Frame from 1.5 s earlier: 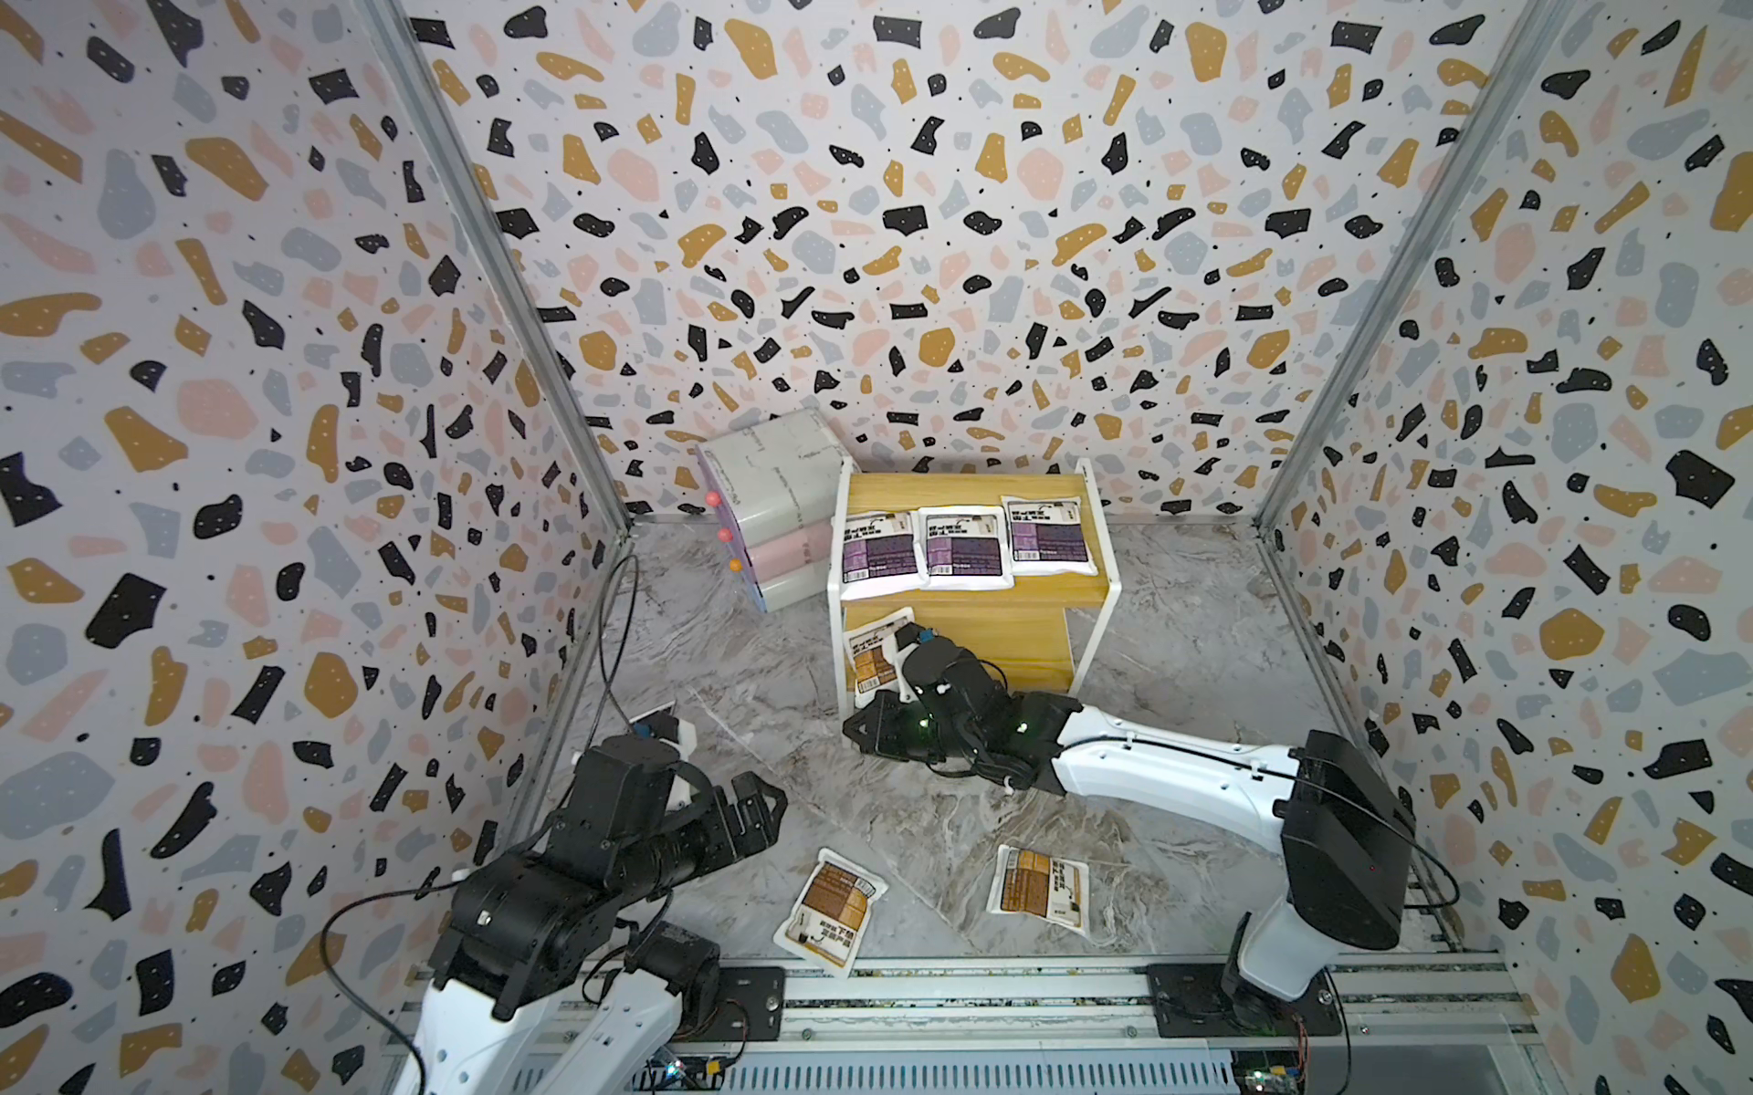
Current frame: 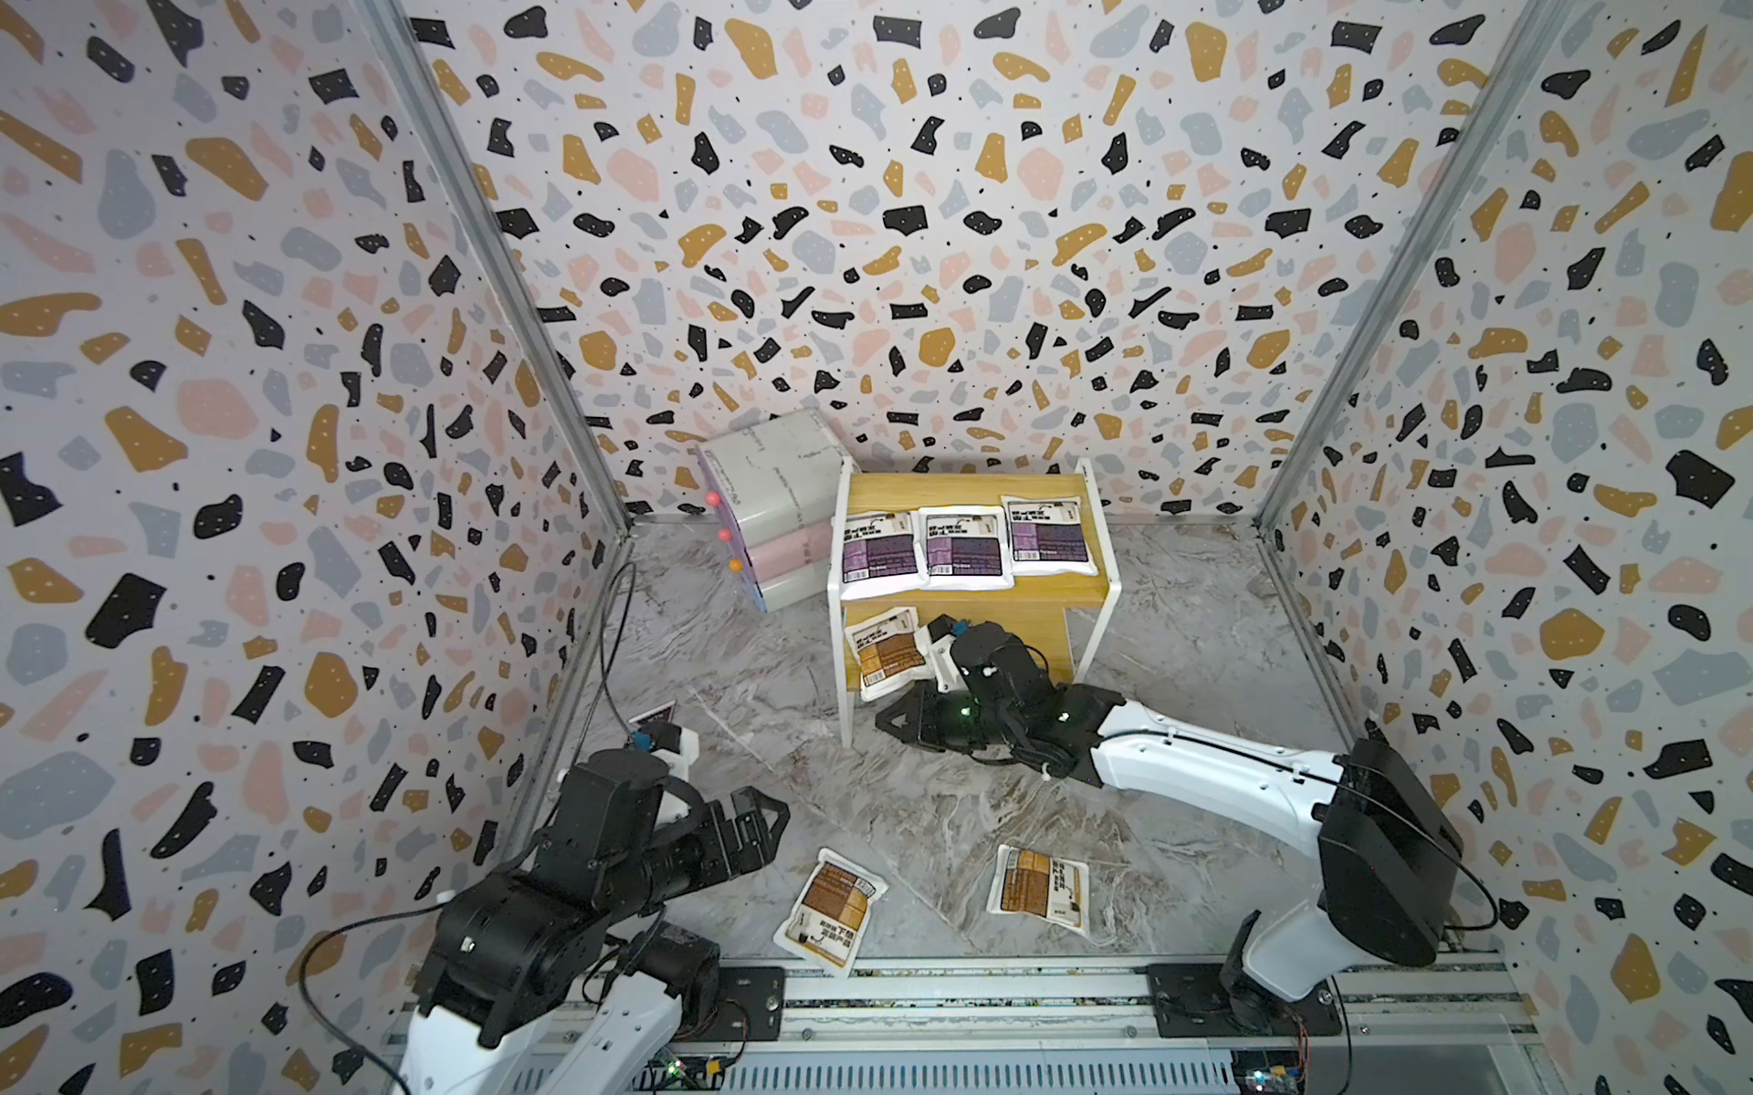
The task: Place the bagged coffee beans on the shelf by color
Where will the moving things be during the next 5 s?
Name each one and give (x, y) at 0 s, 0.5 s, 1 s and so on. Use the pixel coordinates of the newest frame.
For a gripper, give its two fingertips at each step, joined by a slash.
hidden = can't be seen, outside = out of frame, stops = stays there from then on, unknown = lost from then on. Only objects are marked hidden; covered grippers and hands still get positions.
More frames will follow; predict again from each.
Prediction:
orange coffee bag: (830, 912) (830, 912) (830, 912) (830, 912) (830, 912) (830, 912) (854, 895) (885, 873) (885, 873) (889, 869) (899, 852)
left gripper: (789, 808)/(772, 851) (802, 819)/(786, 857) (814, 829)/(800, 862) (827, 840)/(814, 868) (831, 854)/(801, 898) (835, 868)/(789, 928) (869, 841)/(818, 902) (907, 808)/(855, 865) (900, 820)/(842, 875) (925, 851)/(867, 900) (977, 842)/(927, 880)
right gripper: (874, 717)/(879, 728) (886, 749)/(892, 760) (899, 781)/(905, 792) (912, 813)/(918, 824) (892, 857)/(898, 868) (871, 901)/(879, 912) (889, 863)/(900, 875) (918, 813)/(926, 827) (968, 832)/(977, 843) (1016, 852)/(1026, 865) (1042, 857)/(1053, 871)

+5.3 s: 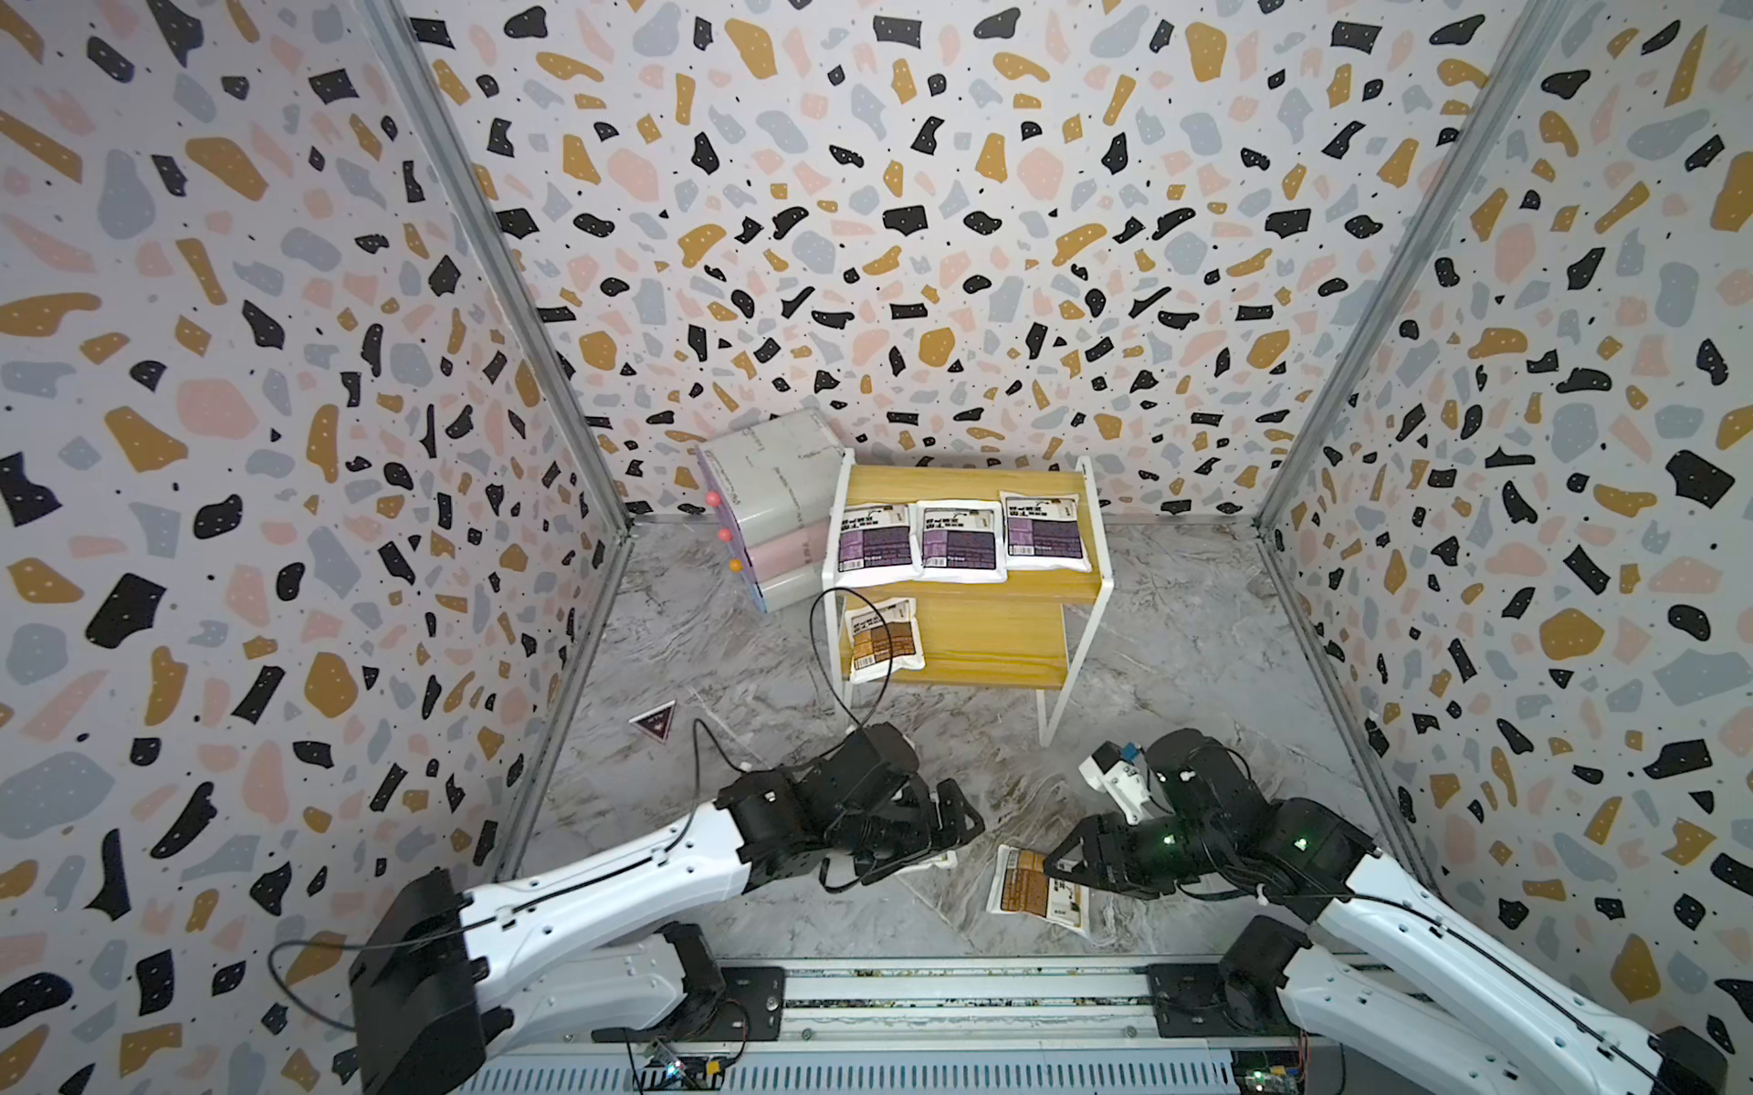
left gripper: (983, 824)/(942, 854) (954, 808)/(930, 848) (939, 810)/(921, 856) (934, 824)/(912, 874) (929, 833)/(907, 885) (925, 835)/(907, 881) (922, 834)/(907, 868) (919, 833)/(907, 854) stops
right gripper: (1044, 862)/(1055, 876) (1020, 862)/(1031, 874) (1012, 862)/(1023, 873) (1015, 862)/(1026, 873) (1012, 861)/(1023, 872) (994, 861)/(1006, 872) (967, 864)/(982, 876) (940, 867)/(957, 880) stops

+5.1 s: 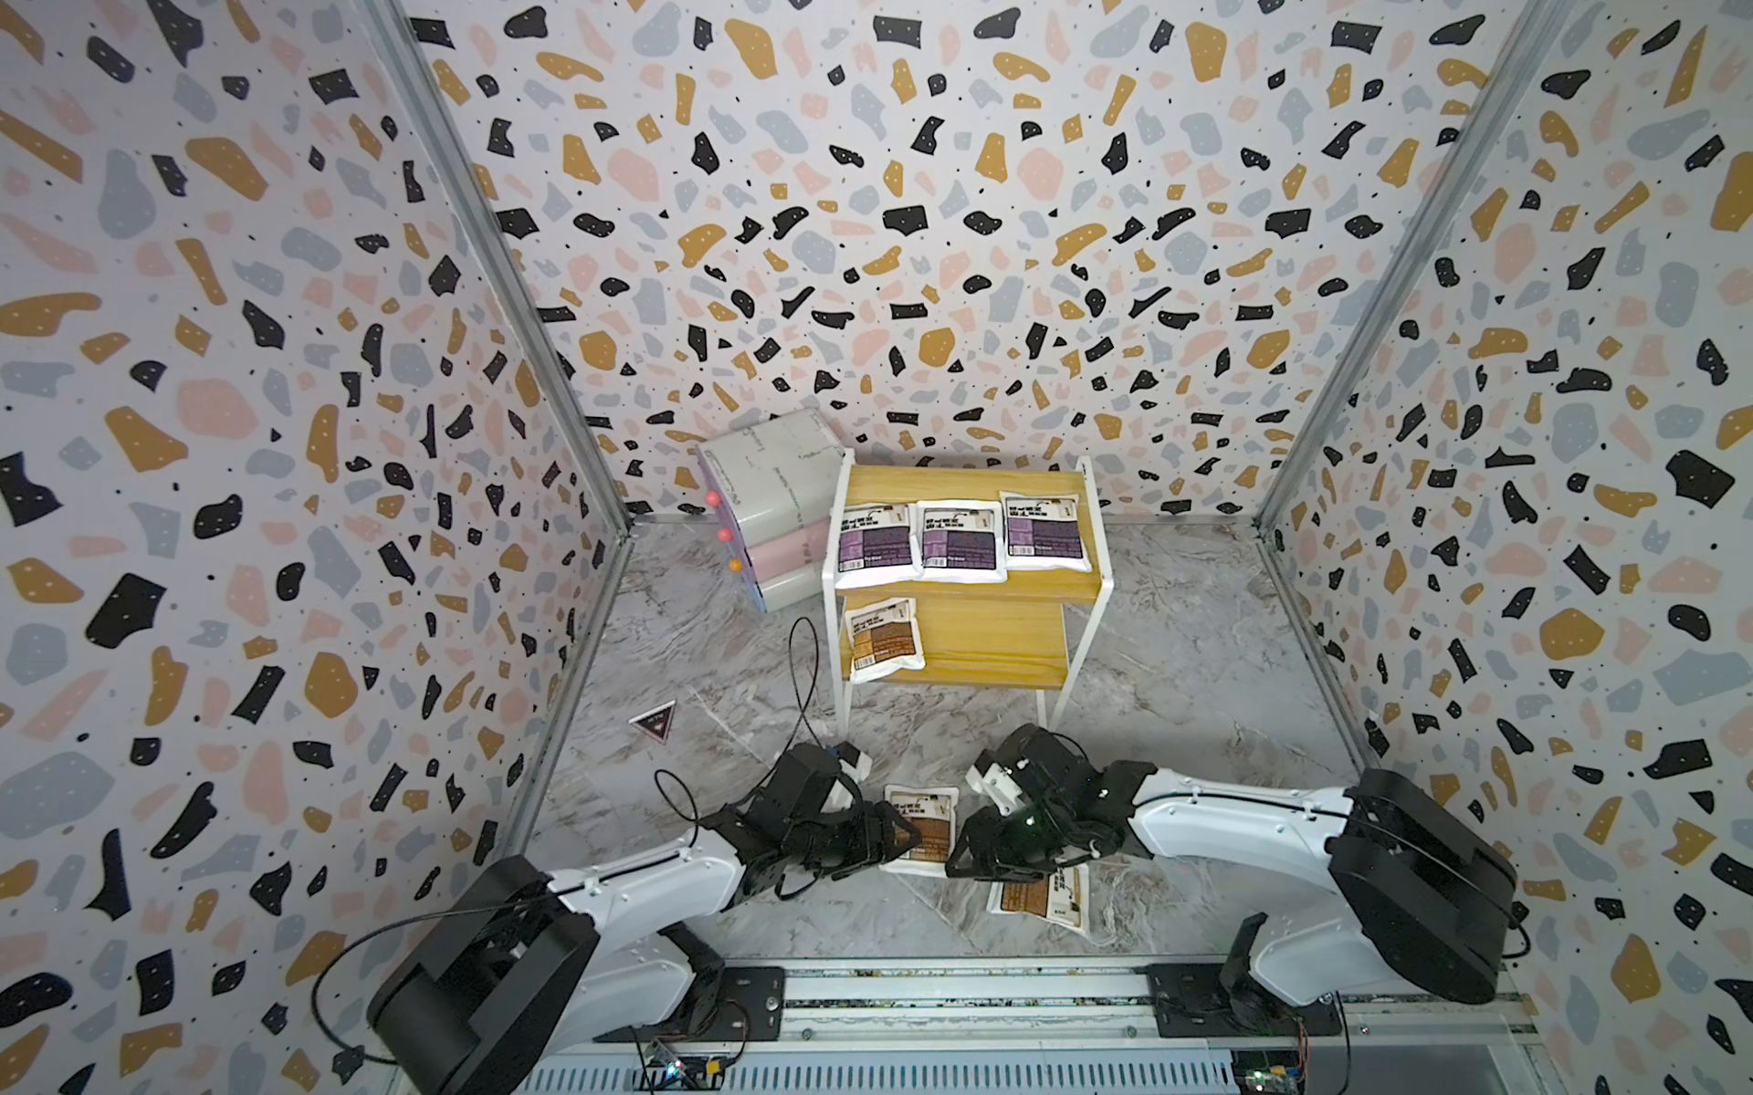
orange coffee bag: (918, 829) (918, 829) (918, 829) (915, 832) (906, 821) (899, 770) (909, 730) (916, 718) (918, 717) (935, 708) (948, 684)
left gripper: (920, 832)/(909, 849) (920, 828)/(911, 843) (920, 824)/(912, 838) (913, 835)/(908, 845) (901, 829)/(896, 837) (896, 779)/(891, 787) (907, 738)/(901, 746) (914, 727)/(908, 735) (917, 725)/(912, 734) (909, 734)/(892, 764) (887, 747)/(869, 776)
right gripper: (945, 868)/(959, 876) (935, 864)/(950, 872) (926, 860)/(942, 868) (930, 860)/(947, 868) (947, 844)/(959, 855) (955, 803)/(970, 819) (943, 776)/(961, 795) (935, 746)/(959, 769) (934, 737)/(948, 751) (949, 728)/(958, 739) (959, 705)/(967, 716)

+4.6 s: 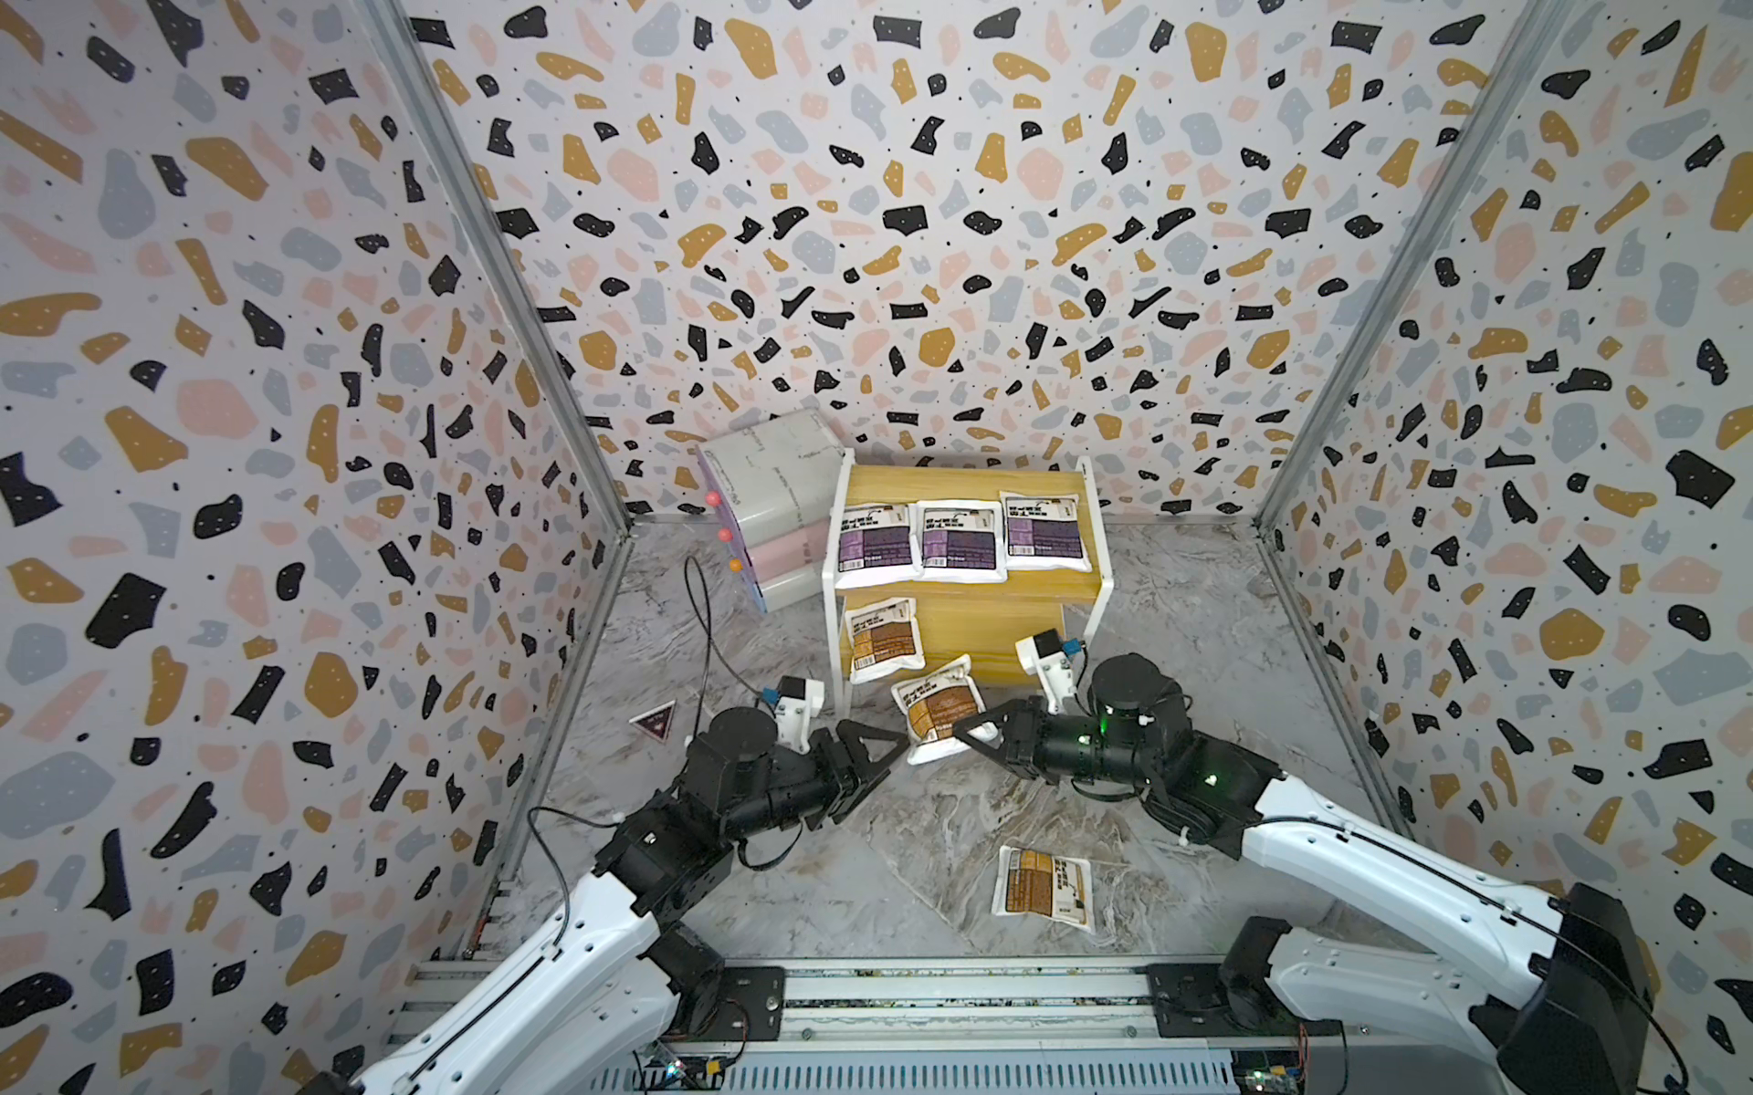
orange coffee bag: (939, 706) (950, 679) (961, 652) (975, 642) (977, 642) (972, 648) (966, 654) (964, 657) (964, 657) (964, 657) (958, 636)
left gripper: (907, 736)/(887, 772) (882, 750)/(864, 777) (857, 764)/(841, 783) (848, 756)/(833, 775) (838, 734)/(824, 752) (828, 702)/(815, 719) (818, 670)/(806, 687) (819, 642)/(809, 660) (829, 618)/(819, 636) (838, 594)/(830, 613) (838, 594)/(830, 613)
right gripper: (953, 725)/(961, 736) (960, 699)/(968, 710) (967, 673)/(975, 684) (979, 662)/(987, 673) (985, 660)/(995, 673) (989, 664)/(1000, 681) (993, 669)/(1006, 689) (984, 681)/(997, 701) (967, 698)/(978, 714) (950, 714)/(959, 728) (944, 684)/(953, 698)

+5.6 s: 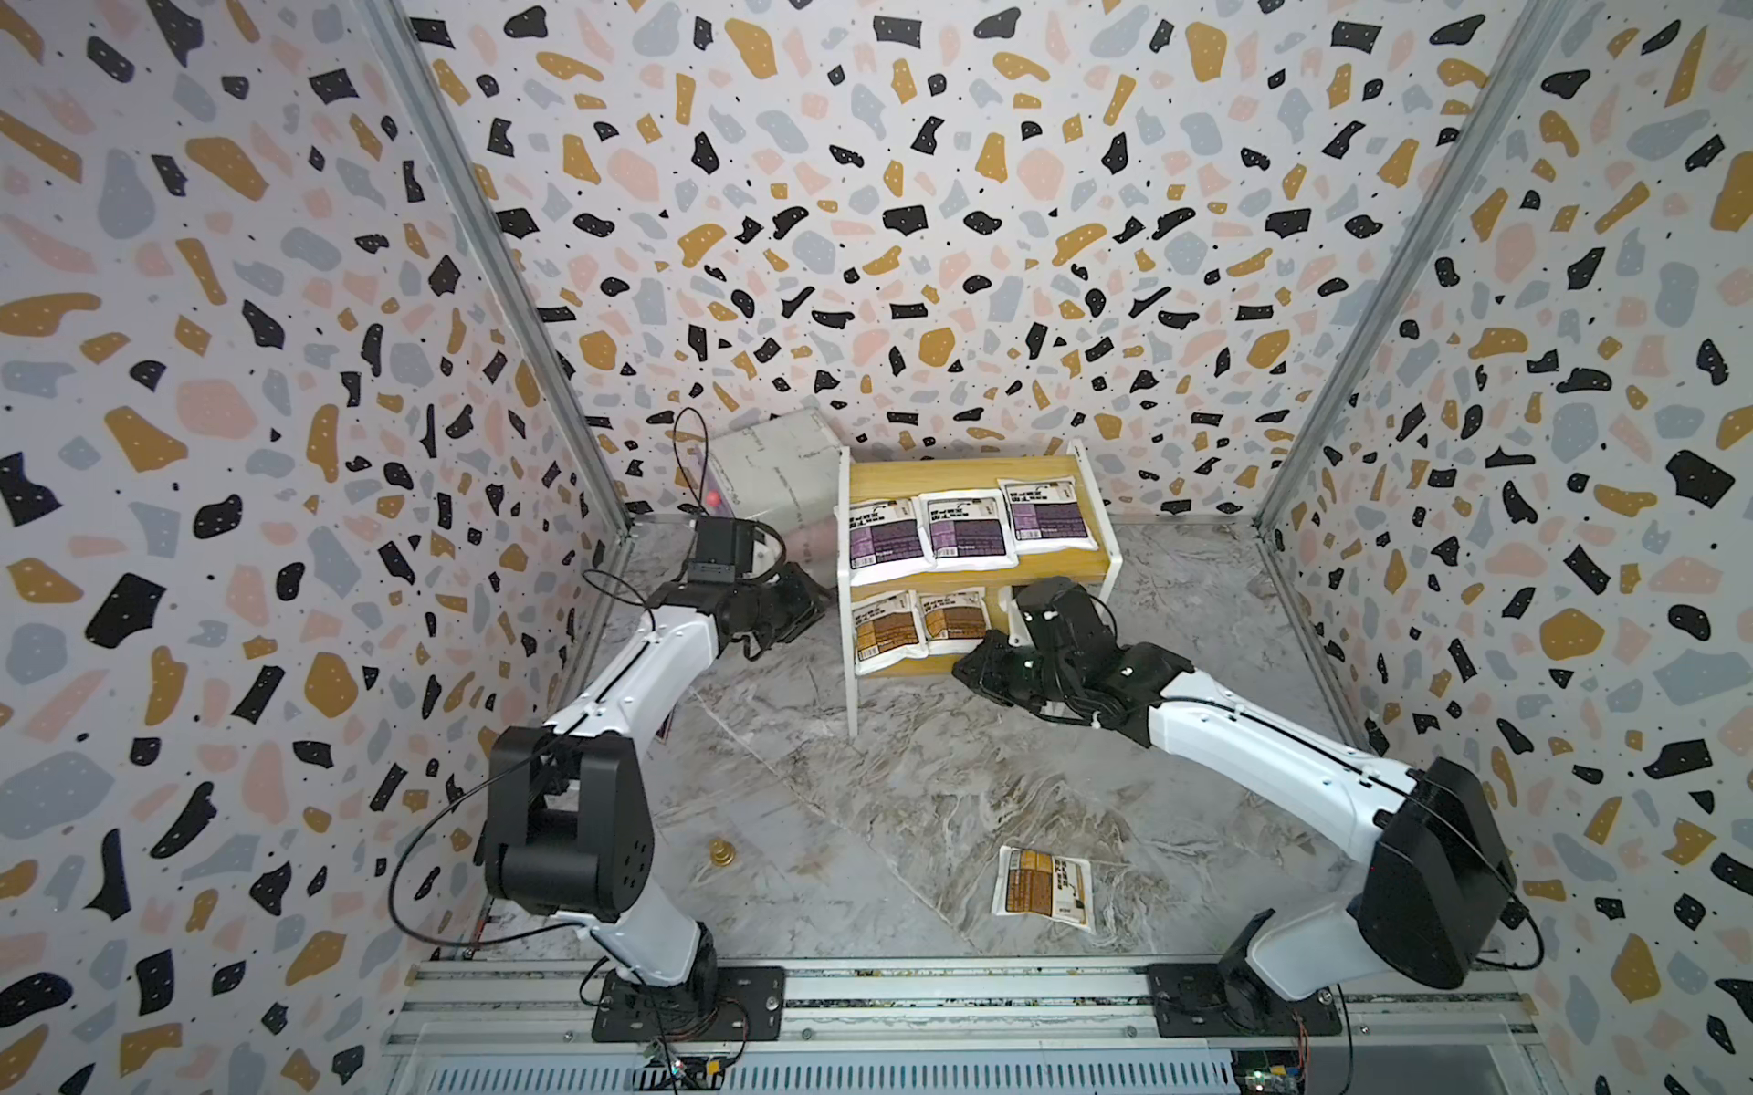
orange coffee bag: (1044, 887) (1044, 887) (1044, 887) (1044, 887) (1044, 887) (1044, 885) (1040, 884) (1007, 858) (997, 847) stops
left gripper: (833, 594)/(822, 610) (822, 665)/(808, 682) (867, 732)/(837, 754) (913, 798)/(866, 826) (937, 825)/(881, 854) (934, 818)/(878, 846) (919, 818)/(862, 845) (913, 832)/(857, 863) (923, 831)/(877, 863) (934, 827)/(890, 860) (936, 824)/(890, 857)
right gripper: (950, 665)/(961, 679) (1005, 742)/(1016, 756) (1025, 802)/(1056, 827) (1045, 862)/(1096, 898) (1043, 893)/(1103, 934) (1020, 897)/(1080, 939) (1004, 890)/(1062, 930) (978, 841)/(1034, 875) (1003, 860)/(1051, 889) (997, 879)/(1033, 901) (1002, 867)/(1021, 880)

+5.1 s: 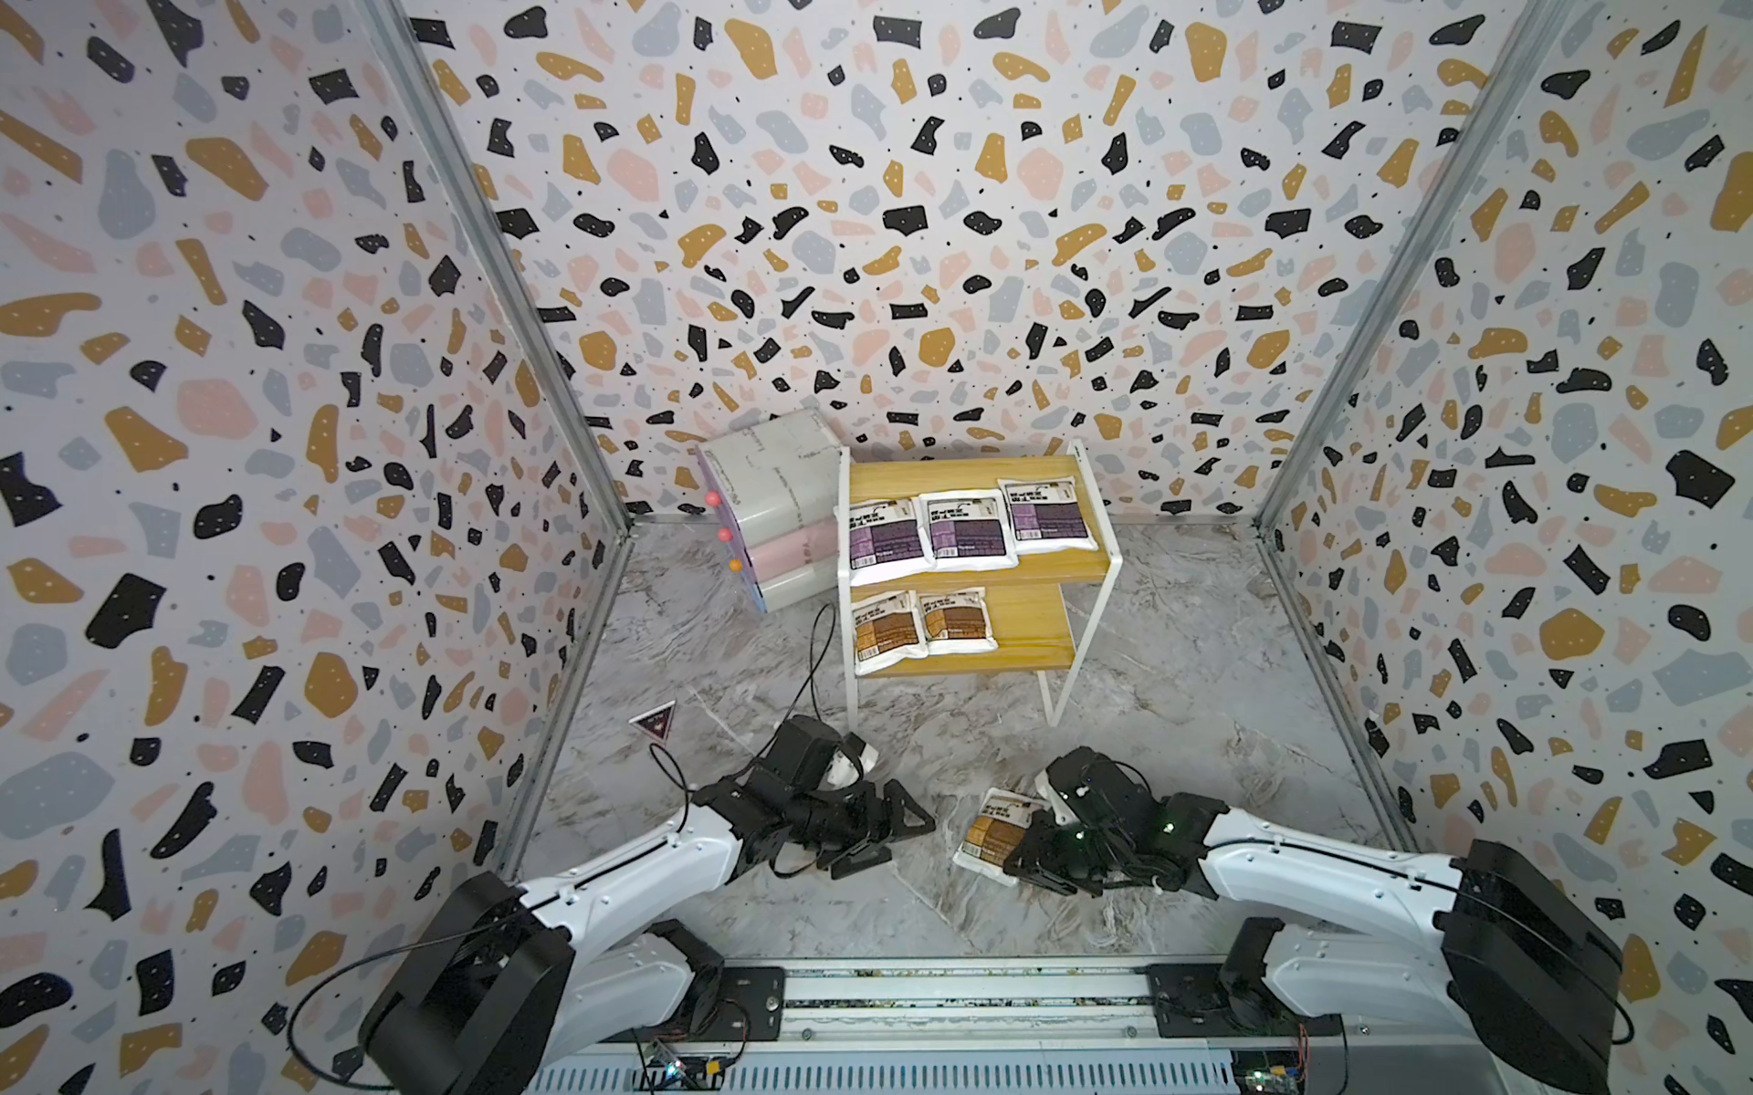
orange coffee bag: (1000, 835) (1003, 805) (972, 794) (963, 784) (959, 782) (957, 784) (953, 783) (944, 718) (961, 691) (981, 679) (994, 688)
left gripper: (937, 824)/(890, 857) (945, 810)/(907, 843) (959, 764)/(926, 797) (959, 758)/(924, 793) (960, 751)/(923, 785) (957, 748)/(930, 772) (949, 748)/(939, 756) (930, 690)/(924, 698) (942, 668)/(935, 678) (959, 660)/(950, 671) (952, 669)/(948, 700)
right gripper: (1003, 865)/(1019, 876) (1013, 829)/(1022, 840) (991, 819)/(1000, 829) (986, 811)/(994, 822) (983, 809)/(991, 820) (988, 808)/(997, 822) (996, 804)/(1007, 823) (992, 776)/(1003, 793) (982, 740)/(994, 758) (979, 712)/(989, 727) (999, 709)/(1007, 721)

